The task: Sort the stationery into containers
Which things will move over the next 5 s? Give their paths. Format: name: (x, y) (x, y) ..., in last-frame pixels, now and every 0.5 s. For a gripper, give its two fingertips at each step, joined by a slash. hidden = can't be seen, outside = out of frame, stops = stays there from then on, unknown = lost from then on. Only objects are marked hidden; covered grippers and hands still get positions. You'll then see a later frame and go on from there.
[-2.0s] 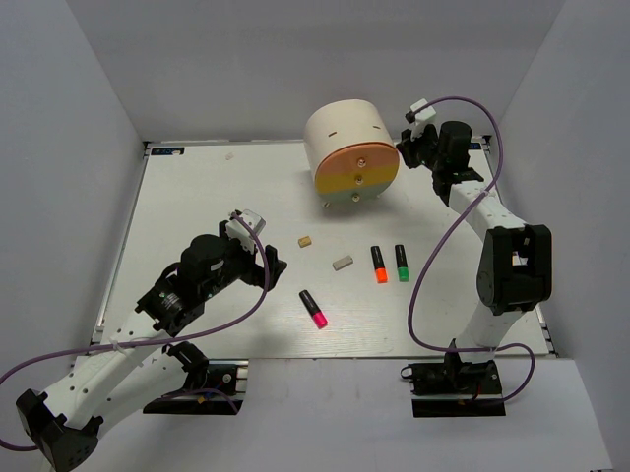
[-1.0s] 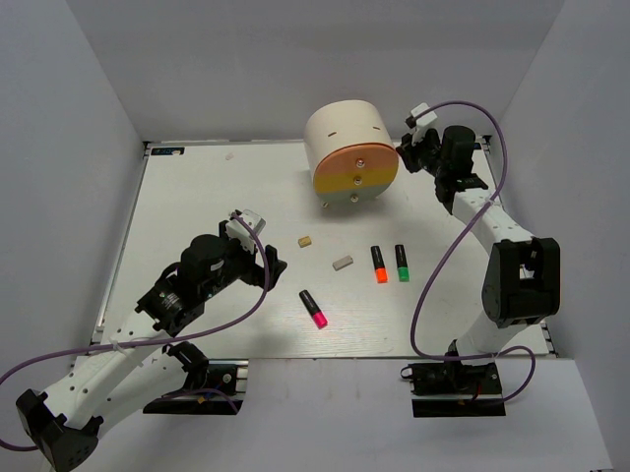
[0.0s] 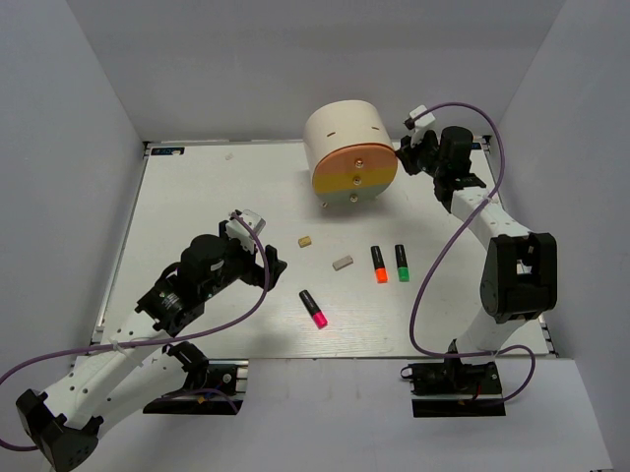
robot's right gripper: (395, 152)/(399, 149) (396, 151)/(400, 149) (401, 150)/(405, 147) (391, 153)/(393, 151) (390, 152)/(392, 150) (378, 176)/(395, 158) (359, 196)/(369, 193) (353, 177)/(362, 178) (351, 180)/(359, 182) (354, 183)/(357, 184) (359, 199)/(362, 200)

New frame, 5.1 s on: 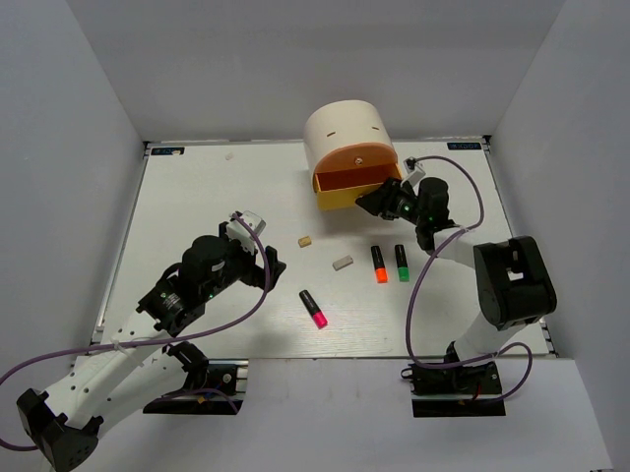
green-capped highlighter: (402, 263) (402, 263) (404, 263) (406, 263) (409, 263) (409, 238) hidden hidden hidden hidden hidden
robot's left gripper: (256, 247)/(285, 263) (256, 247)/(285, 263) (260, 254)/(289, 268) (262, 260)/(291, 271) (261, 259)/(290, 271) (265, 263)/(293, 273) (275, 277)/(301, 277) (277, 295)/(303, 289) (282, 299)/(307, 292) (289, 308)/(314, 302) (305, 308)/(327, 302)
robot's right gripper: (356, 200)/(364, 201) (360, 207)/(373, 207) (390, 225)/(398, 222) (396, 255)/(414, 248) (403, 259)/(410, 257) (396, 231)/(402, 224) (379, 184)/(382, 174) (369, 181)/(369, 172) (363, 178)/(363, 163) (378, 169)/(380, 162) (404, 204)/(412, 197)

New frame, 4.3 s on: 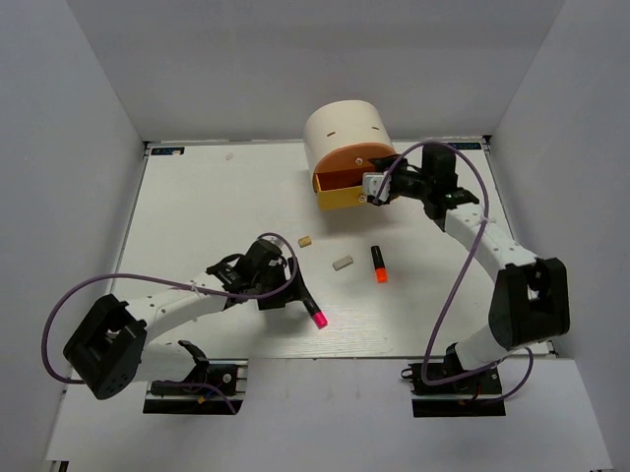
pink-capped highlighter: (313, 309) (315, 311) (317, 313) (320, 309) hidden hidden hidden hidden (340, 177) stops
robot's left gripper: (286, 304)/(311, 298) (302, 306)/(325, 300) (315, 310)/(324, 307) (321, 288)/(331, 289) (349, 221)/(357, 229) (360, 172)/(365, 181) (348, 162)/(354, 170) (340, 145)/(362, 171) (284, 192)/(316, 209) (252, 245)/(283, 259) (256, 250)/(286, 264)
robot's right gripper: (367, 178)/(368, 160) (403, 180)/(409, 174) (400, 222)/(413, 211) (401, 228)/(421, 212) (410, 224)/(431, 210) (414, 223)/(436, 211) (416, 223)/(440, 210) (413, 230)/(430, 218) (391, 244)/(401, 236) (369, 268)/(384, 256) (374, 267)/(388, 258)

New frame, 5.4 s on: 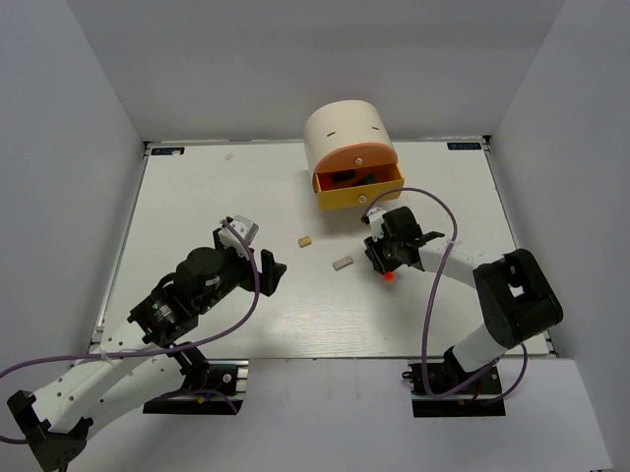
orange-capped highlighter: (380, 265) (390, 235) hidden hidden hidden hidden hidden hidden hidden hidden hidden
robot's right gripper: (375, 266)/(381, 262) (379, 231)/(385, 223) (374, 179)/(378, 169) (359, 173)/(361, 164) (358, 186)/(361, 165) (360, 172)/(362, 167) (360, 180)/(360, 180) (361, 196)/(361, 196) (363, 186)/(363, 186) (361, 182)/(361, 182) (361, 178)/(361, 178)

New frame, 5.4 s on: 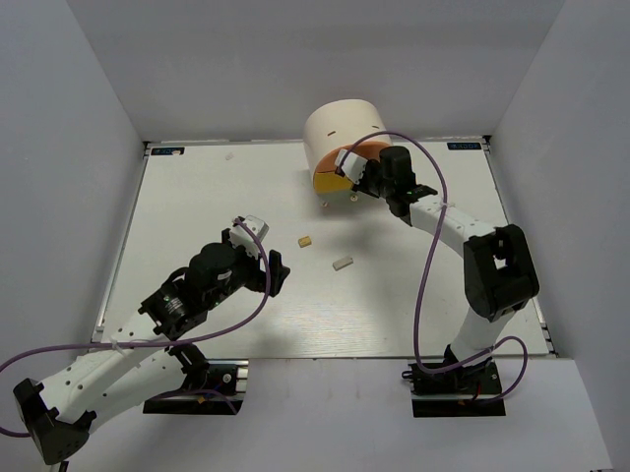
robot's right gripper: (363, 174)/(363, 174) (363, 173)/(363, 173) (368, 190)/(380, 178) (361, 202)/(377, 193) (353, 205)/(367, 203) (352, 202)/(363, 202) (350, 201)/(359, 202) stops

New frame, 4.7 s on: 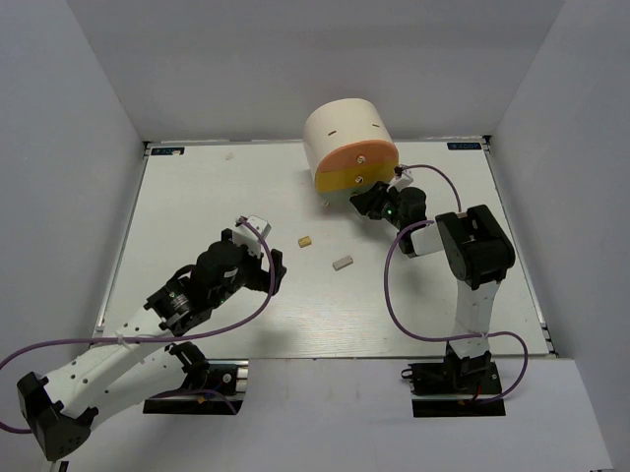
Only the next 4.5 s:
robot's left gripper: (254, 253)/(285, 268) (254, 254)/(285, 268) (253, 253)/(284, 267) (253, 253)/(284, 267) (253, 253)/(284, 267) (255, 255)/(285, 269) (262, 264)/(291, 279) (285, 266)/(297, 276) (267, 253)/(290, 268) (266, 252)/(289, 267)
robot's right gripper: (352, 197)/(359, 198) (352, 199)/(359, 200) (352, 194)/(357, 195) (354, 198)/(359, 198) (356, 213)/(363, 214) (356, 220)/(373, 222) (369, 219)/(389, 201) (376, 269)/(371, 248) (354, 280)/(344, 262) (340, 263)/(332, 248)

